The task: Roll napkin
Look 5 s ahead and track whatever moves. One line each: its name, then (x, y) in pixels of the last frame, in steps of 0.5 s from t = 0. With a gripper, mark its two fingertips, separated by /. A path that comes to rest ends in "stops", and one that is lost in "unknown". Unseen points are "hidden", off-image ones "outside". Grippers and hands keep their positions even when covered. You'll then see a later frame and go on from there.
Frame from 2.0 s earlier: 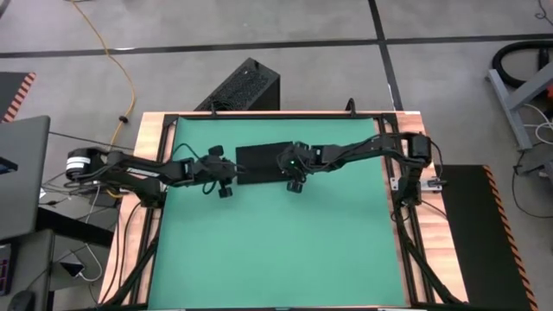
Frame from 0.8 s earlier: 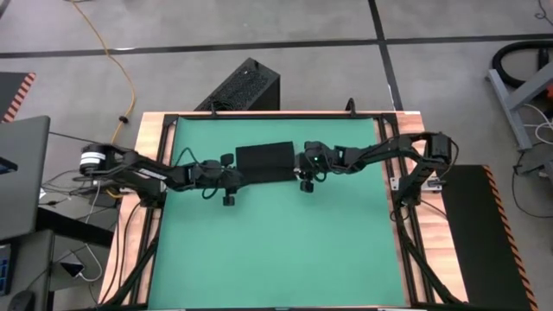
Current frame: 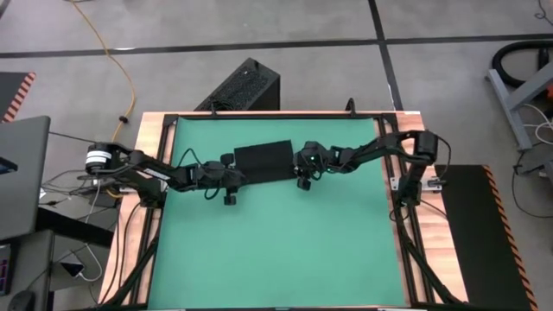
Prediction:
robot's left gripper: (249, 174)/(249, 181) (251, 178)/(251, 185) (251, 177)/(250, 184) (248, 179)/(245, 190) (245, 175)/(244, 186) (246, 176)/(246, 184) (246, 180)/(246, 180) (247, 187)/(247, 187) (249, 189)/(249, 189) (248, 183)/(248, 183) (250, 188)/(250, 188)
robot's right gripper: (290, 171)/(292, 164) (286, 172)/(287, 165) (286, 179)/(285, 171) (289, 191)/(286, 178) (289, 182)/(287, 169) (291, 187)/(290, 175) (291, 181)/(291, 176) (292, 184)/(293, 183) (289, 190)/(289, 189) (290, 180)/(290, 180) (290, 183)/(290, 183)

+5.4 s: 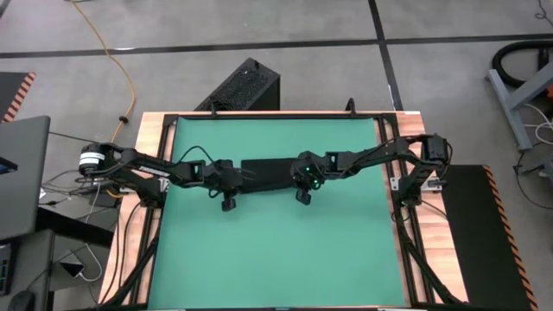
black cloth napkin: (269, 175) (268, 174) (269, 167) (270, 161) (270, 171) (271, 187) (269, 195) (268, 201) (266, 198) (265, 196) (265, 194)
robot's left gripper: (245, 187)/(245, 190) (248, 185)/(248, 185) (247, 176)/(247, 176) (246, 174)/(246, 174) (248, 177)/(248, 177) (246, 203)/(246, 203) (241, 210)/(241, 210) stops
robot's right gripper: (291, 187)/(291, 186) (290, 181)/(291, 181) (294, 169)/(295, 169) (296, 163)/(296, 162) (292, 161)/(293, 161) (295, 193)/(296, 193) (294, 209)/(294, 208) (293, 214)/(293, 213) (294, 212)/(294, 211) (293, 206)/(294, 205) (291, 198)/(291, 197)

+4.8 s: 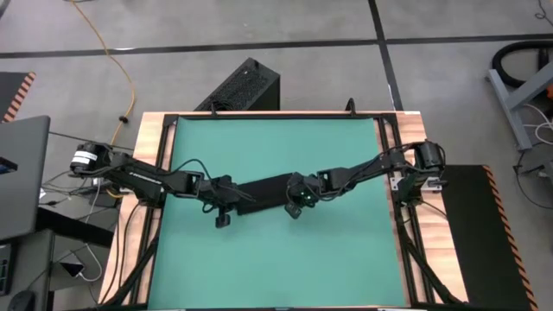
black cloth napkin: (264, 194) (267, 192) (266, 190) (266, 187) stops
robot's left gripper: (240, 209)/(240, 209) (242, 212)/(242, 212) (240, 206)/(240, 206) (240, 204)/(240, 204) (239, 203)/(239, 203) (238, 201)/(238, 201) stops
robot's right gripper: (291, 200)/(292, 199) (292, 196)/(293, 195) (290, 193)/(291, 192) (290, 190)/(292, 188) (285, 187)/(289, 184) (286, 177)/(289, 173) (284, 174)/(285, 169) (285, 189)/(285, 188) (286, 185)/(286, 184) (285, 180)/(286, 180) (283, 190)/(283, 189)

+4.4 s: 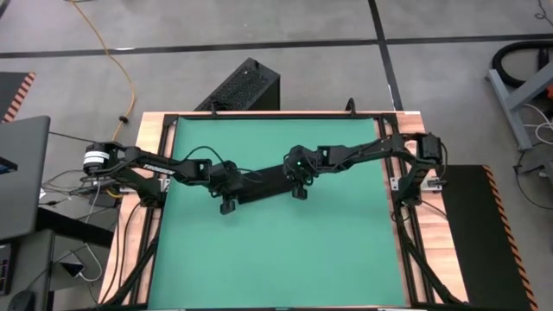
robot's left gripper: (238, 198)/(238, 198) (239, 198)/(239, 198) (239, 199)/(239, 199) (239, 199)/(239, 199) (239, 199)/(239, 199) (239, 199)/(239, 199) (239, 199)/(239, 199) (241, 196)/(241, 198) (238, 179)/(240, 184) (246, 182)/(246, 183) (247, 184)/(247, 184)

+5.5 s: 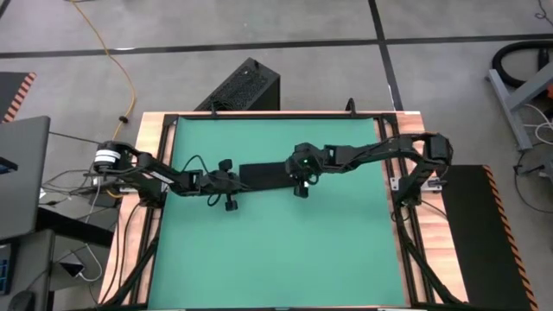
black cloth napkin: (268, 176) (268, 176) (268, 175) (267, 175) (266, 175) (266, 174) (267, 173) (267, 172) (264, 181) (262, 195) (262, 196)
robot's left gripper: (244, 184)/(244, 184) (243, 185)/(243, 185) (243, 185)/(243, 185) (245, 185)/(245, 185) (239, 193)/(238, 196) (245, 184)/(243, 194) (244, 177)/(244, 187) (241, 178)/(241, 180) (240, 184)/(240, 184) (242, 193)/(242, 193) (239, 201)/(239, 201)
robot's right gripper: (284, 177)/(284, 176) (291, 193)/(288, 181) (296, 185)/(293, 173) (296, 181)/(296, 180) (294, 184)/(294, 183) (293, 184)/(293, 183) (293, 184)/(293, 183) (292, 185)/(292, 184) (290, 193)/(289, 192) (287, 204)/(287, 202) (288, 205)/(288, 203)

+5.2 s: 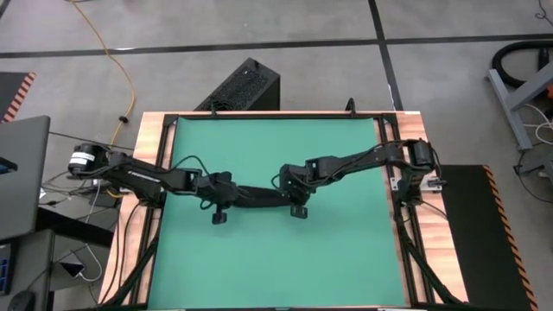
black cloth napkin: (262, 197) (263, 194) (264, 191) (264, 188) (265, 183) (265, 176) (266, 173) (269, 178) (260, 194) (259, 192) (259, 187)
robot's left gripper: (239, 204)/(239, 204) (243, 199)/(243, 199) (243, 194)/(243, 194) (244, 194)/(244, 194) (246, 189)/(246, 189) (245, 179)/(245, 179) (247, 170)/(247, 170) (247, 182)/(247, 182) (233, 199)/(233, 199) (237, 197)/(237, 197) (238, 195)/(238, 195)
robot's right gripper: (289, 205)/(289, 203) (293, 199)/(293, 198) (293, 192)/(293, 191) (293, 188)/(293, 186) (293, 183)/(293, 182) (291, 178)/(291, 177) (290, 182)/(290, 181) (289, 181)/(289, 180) (288, 200)/(288, 199) (285, 189)/(285, 188) (286, 175)/(287, 174)

